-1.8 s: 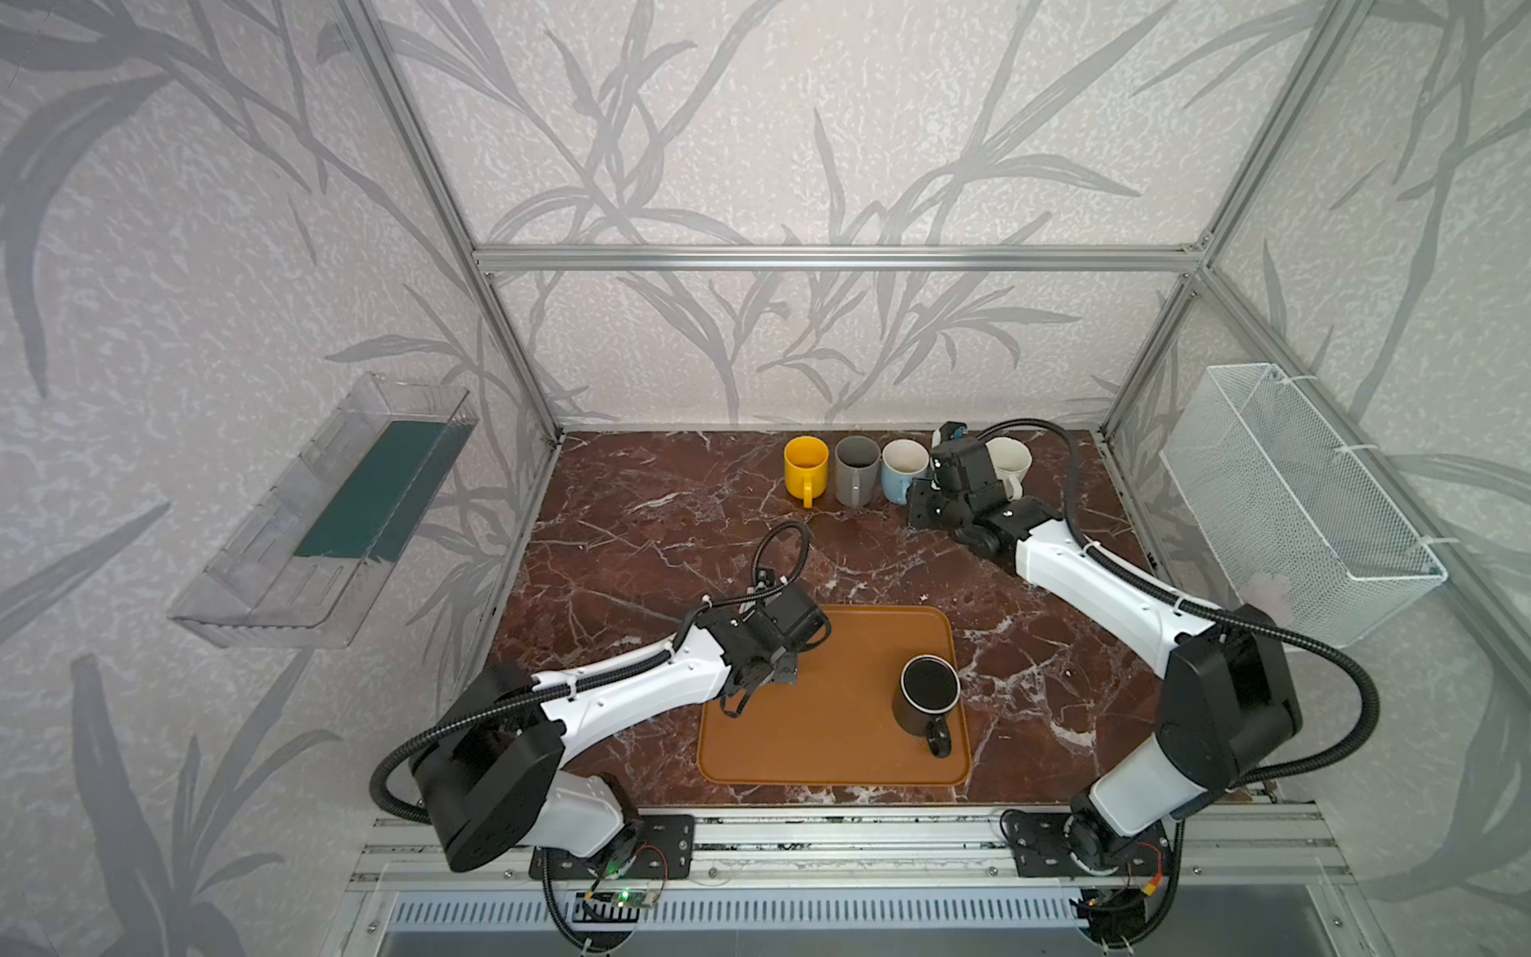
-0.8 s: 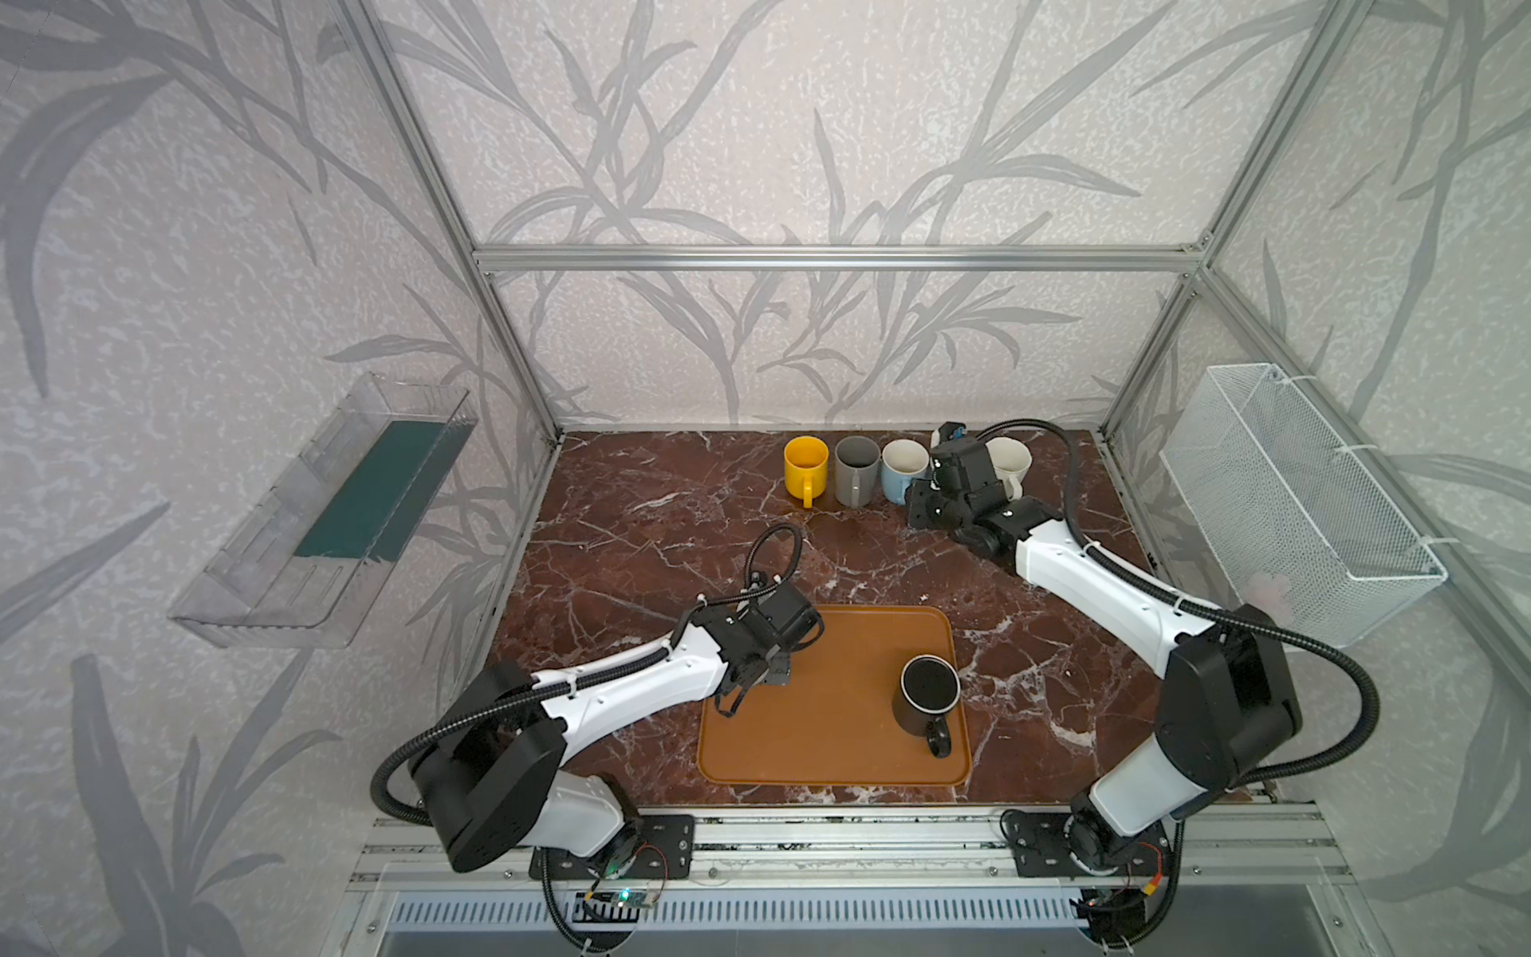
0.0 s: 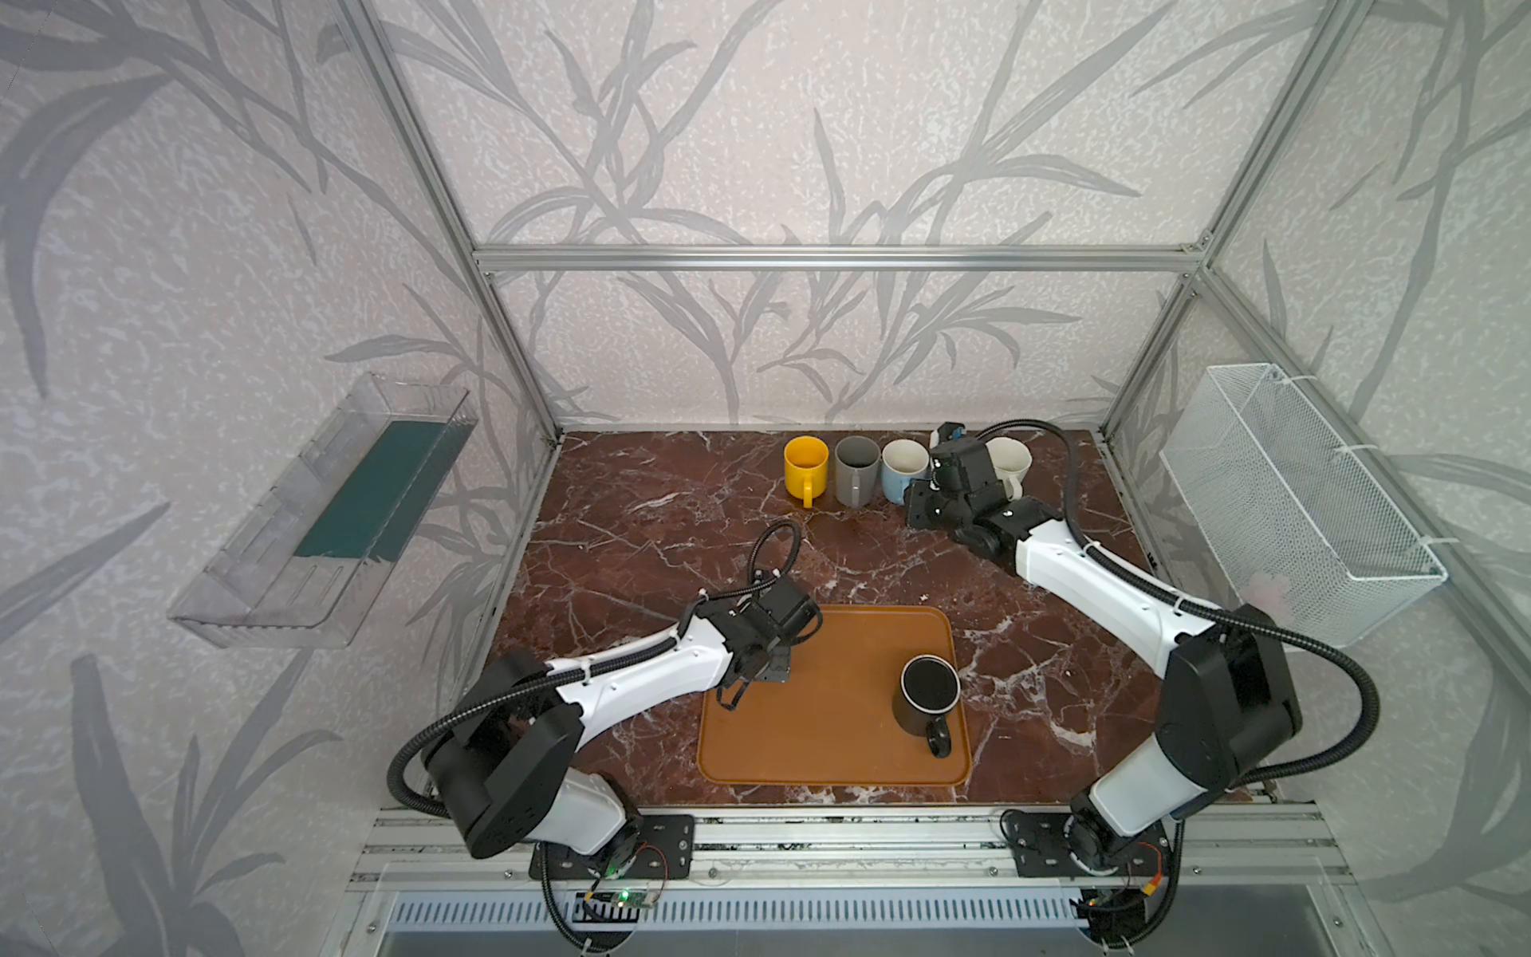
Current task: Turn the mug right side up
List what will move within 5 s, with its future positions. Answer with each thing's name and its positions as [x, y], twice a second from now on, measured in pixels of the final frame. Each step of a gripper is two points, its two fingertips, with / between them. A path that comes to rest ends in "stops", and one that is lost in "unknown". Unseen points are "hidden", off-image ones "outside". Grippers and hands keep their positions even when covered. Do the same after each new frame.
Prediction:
robot's left gripper: [750, 656]/[761, 656] [752, 655]/[759, 655] [751, 649]/[759, 649] [767, 647]/[790, 644] [787, 638]/[811, 635] [739, 608]/[767, 604] [692, 618]/[721, 612] stops
robot's right gripper: [906, 494]/[930, 496] [898, 499]/[923, 501] [864, 519]/[888, 517] [849, 539]/[872, 536] [849, 561]/[872, 556] [832, 591]/[856, 578] [804, 632]/[828, 615] [765, 658]/[793, 642] [761, 653]/[788, 637] [772, 638]/[793, 625] [777, 642]/[792, 632]

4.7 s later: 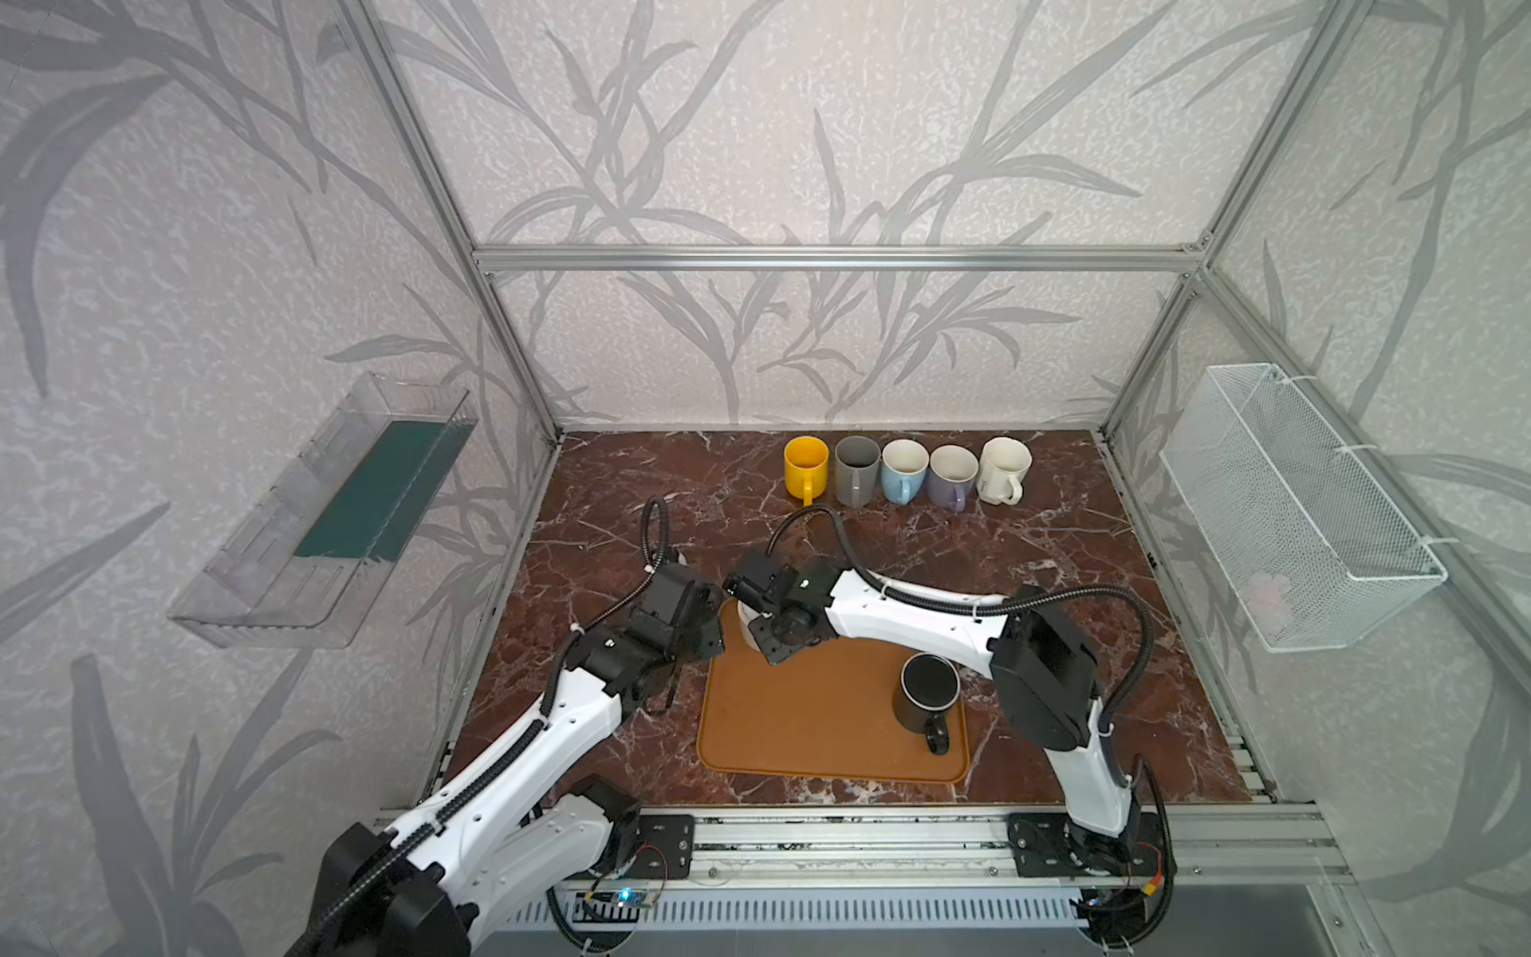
white mug with red interior: [763, 617] [763, 615] [763, 612] [763, 610] [761, 600] [771, 563] [776, 528] [765, 494] [748, 482] [736, 478] [729, 474]
robot's left gripper: [686, 627]/[714, 620] [687, 628]/[715, 621] [687, 630]/[716, 623] [694, 624]/[721, 617] [703, 607]/[730, 599] [724, 593]/[748, 586] [733, 584]/[750, 577] [741, 554]/[746, 547] [744, 532]/[746, 527] [735, 522]/[736, 517] [731, 512]/[731, 510]
robot's right gripper: [773, 640]/[792, 628] [777, 641]/[790, 632] [782, 638]/[790, 632] [783, 634]/[792, 630] [779, 625]/[787, 622] [788, 595]/[796, 594] [788, 556]/[793, 558] [771, 521]/[775, 523] [756, 518]/[759, 520] [740, 519]/[742, 520] [733, 513]/[733, 515]

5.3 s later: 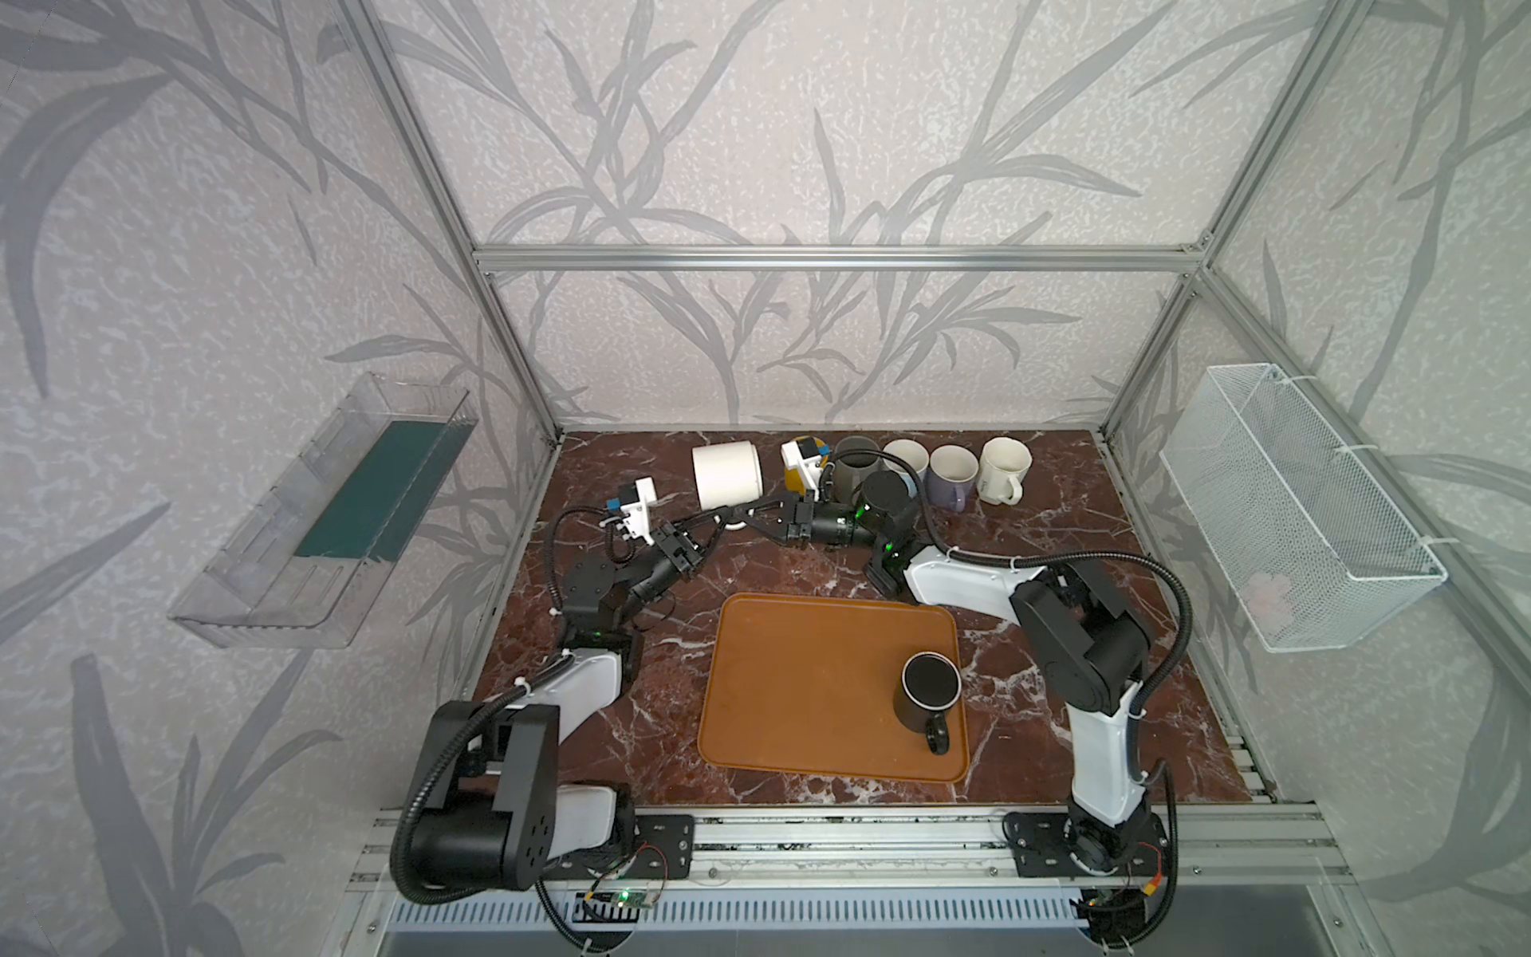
white mug with red interior: [727, 476] [720, 486] [722, 495] [719, 507] [715, 519] [719, 524] [728, 513] [731, 494] [740, 480] [754, 474] [754, 474]
robot's left gripper: [731, 515]/[731, 512] [725, 526]/[726, 524] [724, 533]/[726, 530] [722, 534]/[724, 530] [714, 544]/[717, 541] [716, 555]/[722, 551] [725, 543]/[732, 541] [724, 516]/[731, 514] [737, 499]/[744, 499] [751, 495]/[758, 495] [752, 490]/[759, 490]
robot's right gripper: [732, 514]/[733, 516] [730, 521]/[730, 523] [735, 528]/[736, 531] [748, 536]/[752, 539] [776, 540]/[782, 542] [801, 538]/[810, 539] [822, 549]/[833, 549] [851, 554]/[865, 551] [868, 560]/[884, 556] [881, 563]/[897, 559] [886, 567]/[904, 562]

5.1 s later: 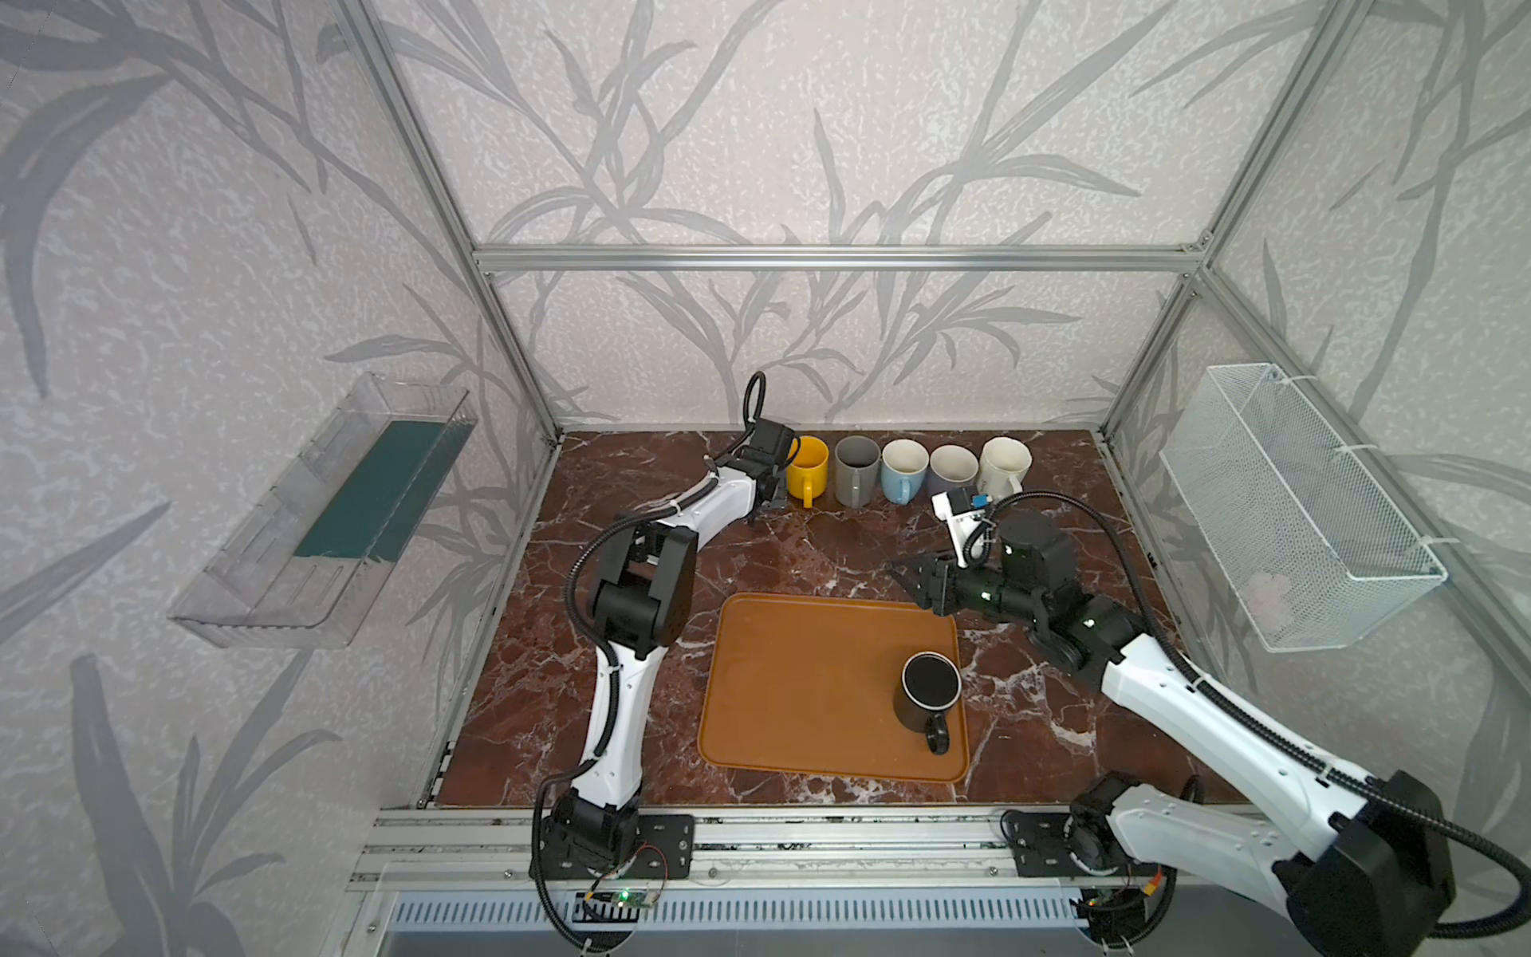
black mug: [926, 694] [926, 694] [926, 694] [926, 694] [926, 694] [926, 694] [926, 694] [928, 689] [915, 673] [887, 653] [859, 632]
robot's left gripper: [753, 490]/[759, 490] [752, 491]/[760, 490] [744, 487]/[771, 486] [723, 477]/[759, 473] [705, 513]/[745, 506] [702, 518]/[742, 510] [698, 516]/[738, 508] [695, 522]/[736, 514] [690, 525]/[731, 518] [689, 531]/[726, 525] [699, 554]/[733, 549]
robot's right gripper: [887, 567]/[905, 562] [888, 569]/[906, 564] [889, 572]/[907, 568] [938, 603]/[964, 598] [953, 711]/[985, 703] [928, 737]/[960, 730] [931, 726]/[955, 720] [937, 718]/[952, 715] [934, 709]/[945, 706] [917, 687]/[926, 686] [868, 664]/[876, 663]

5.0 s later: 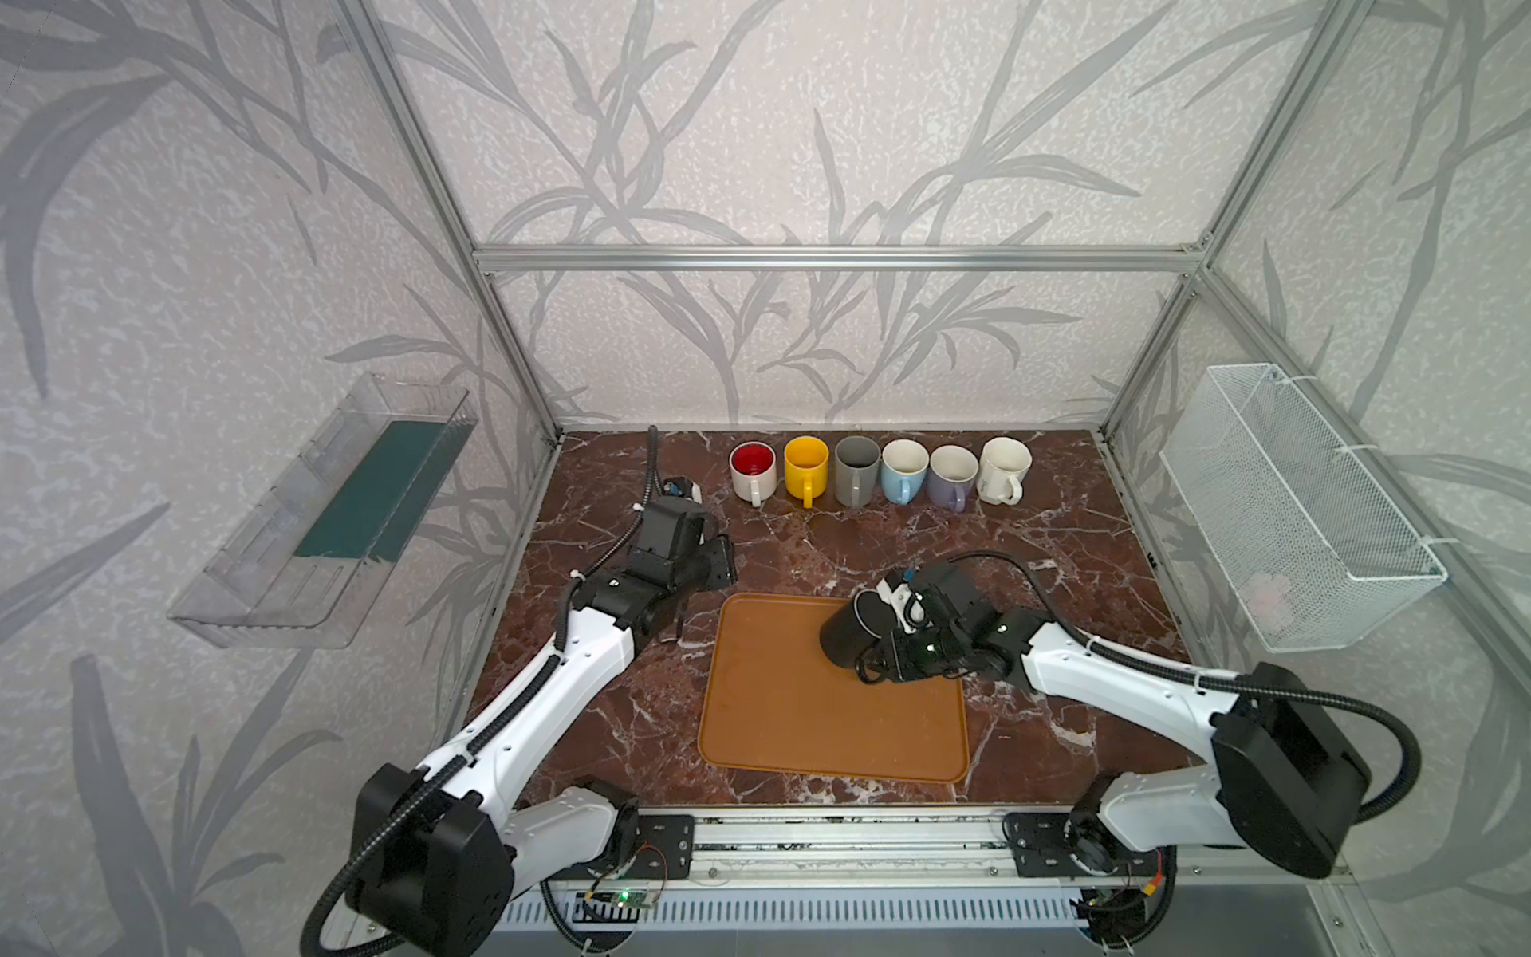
black mug: [859, 632] [804, 560] [773, 499] [770, 450] [764, 431] [747, 429] [740, 430] [736, 435] [736, 447] [737, 456] [734, 465]
robot's left gripper: [699, 554]/[733, 549] [718, 558]/[749, 551] [710, 517]/[732, 507] [735, 489]/[749, 485] [742, 484]/[753, 482] [745, 473]/[751, 474] [744, 469]/[746, 471] [738, 475]/[740, 475] [737, 488]/[740, 487] [737, 492]/[740, 491] [732, 503]/[736, 502]
robot's right gripper: [868, 664]/[876, 663] [802, 596]/[808, 597] [783, 526]/[786, 526] [780, 488]/[783, 488] [777, 469]/[777, 468] [754, 470]/[753, 470] [749, 473]/[746, 473] [746, 479]/[743, 478] [741, 494]/[738, 494] [748, 508]/[747, 503] [760, 514]/[767, 506]

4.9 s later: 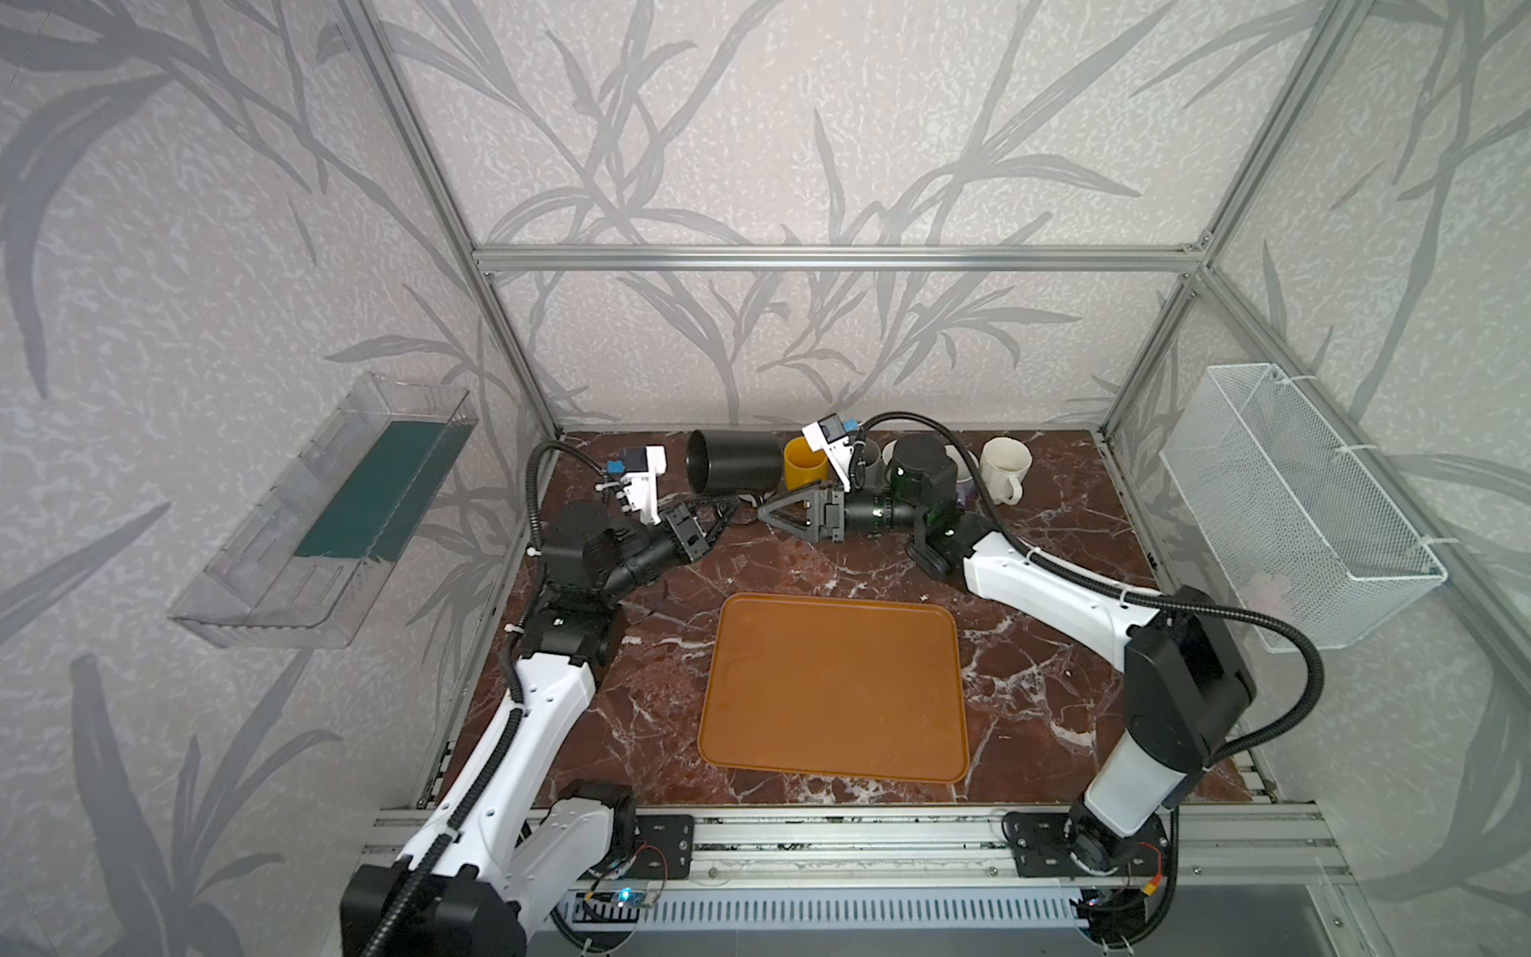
black mug: [734, 464] [732, 467] [718, 490] [703, 514] [700, 502] [697, 489] [694, 476] stops
robot's left gripper: [733, 501]/[737, 499] [729, 502]/[733, 501] [718, 516]/[724, 514] [700, 543]/[707, 541] [683, 536]/[691, 534] [687, 509]/[694, 508] [692, 494]/[700, 494] [696, 492]/[703, 492] [697, 491]/[704, 491] [690, 481]/[712, 481] [667, 465]/[703, 465]
robot's right gripper: [757, 515]/[763, 508] [772, 526]/[782, 516] [798, 531]/[810, 521] [816, 554]/[830, 546] [834, 563]/[849, 554] [863, 574]/[880, 564] [873, 578]/[891, 568] [874, 577]/[893, 567] [873, 579]/[893, 571] [873, 578]/[894, 571] [884, 570]/[908, 565]

